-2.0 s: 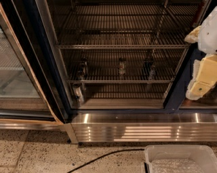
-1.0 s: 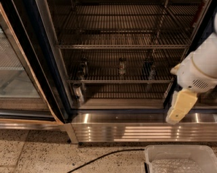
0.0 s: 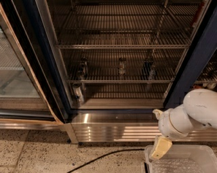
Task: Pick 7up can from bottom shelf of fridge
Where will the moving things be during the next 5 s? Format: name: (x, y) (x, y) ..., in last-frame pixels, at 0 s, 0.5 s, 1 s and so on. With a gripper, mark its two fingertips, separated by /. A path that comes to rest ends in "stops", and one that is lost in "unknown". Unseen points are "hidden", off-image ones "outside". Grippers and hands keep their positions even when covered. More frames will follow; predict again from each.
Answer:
robot gripper: (152, 159)/(153, 111) (149, 156)/(151, 110) (142, 149)/(148, 107) (137, 141)/(146, 102) (134, 136)/(144, 100) (131, 132)/(142, 97) (123, 122)/(137, 91) (120, 115)/(135, 86) (118, 109)/(134, 84) (116, 103)/(136, 82) (114, 101)/(134, 81)

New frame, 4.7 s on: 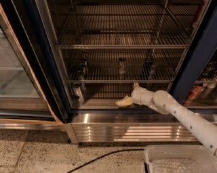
robot gripper: (116, 103)/(136, 82) (113, 99)/(133, 80) (111, 95)/(132, 78) (110, 90)/(133, 75) (110, 85)/(133, 73) (110, 83)/(134, 71) (110, 80)/(133, 69) (108, 77)/(131, 67) (109, 74)/(132, 65) (110, 71)/(132, 63) (109, 70)/(132, 63)

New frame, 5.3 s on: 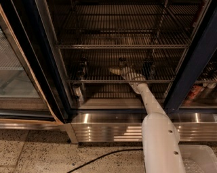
robot gripper: (109, 69)/(132, 63) (110, 68)/(133, 63) (111, 68)/(134, 64) (112, 68)/(134, 64) (111, 67)/(134, 64) (111, 67)/(133, 64) stops

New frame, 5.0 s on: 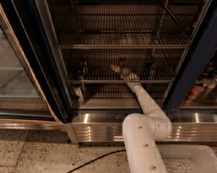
7up can: (122, 66) (122, 66) (122, 66) (122, 66) (122, 65) (122, 66) (121, 66) (122, 68) (123, 69) (122, 70) (120, 71)
robot gripper: (111, 65)/(132, 62) (115, 65)/(128, 63) (117, 65)/(127, 63) (116, 64)/(127, 63) (117, 64)/(127, 63) (116, 64)/(126, 63) (116, 65)/(126, 64) (116, 66)/(127, 65) (117, 68)/(128, 67) (117, 69)/(127, 68) (114, 70)/(125, 69)

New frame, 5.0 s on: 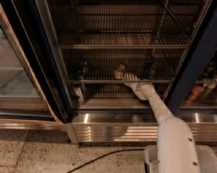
7up can: (120, 71) (120, 72) (119, 74) (121, 77) (122, 78) (121, 79) (119, 83) (120, 87) (120, 88) (120, 88) (119, 89)
robot gripper: (114, 70)/(125, 69) (114, 71)/(126, 70) (113, 74)/(124, 72) (114, 77)/(126, 75) (116, 79)/(127, 77) (114, 80)/(126, 78) (112, 85)/(125, 82) (113, 90)/(126, 86) stops

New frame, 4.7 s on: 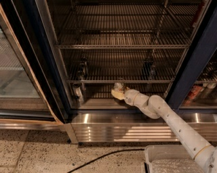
7up can: (119, 89) (119, 89) (119, 90) (118, 91) (117, 92) (116, 92) (116, 93) (116, 93) (115, 94) stops
robot gripper: (112, 91)/(125, 87) (112, 91)/(125, 87) (112, 92)/(125, 88) (111, 93)/(124, 89) (110, 93)/(123, 89) (110, 94)/(123, 90) (109, 95)/(122, 90) (109, 95)/(122, 91) (108, 96)/(121, 92) stops

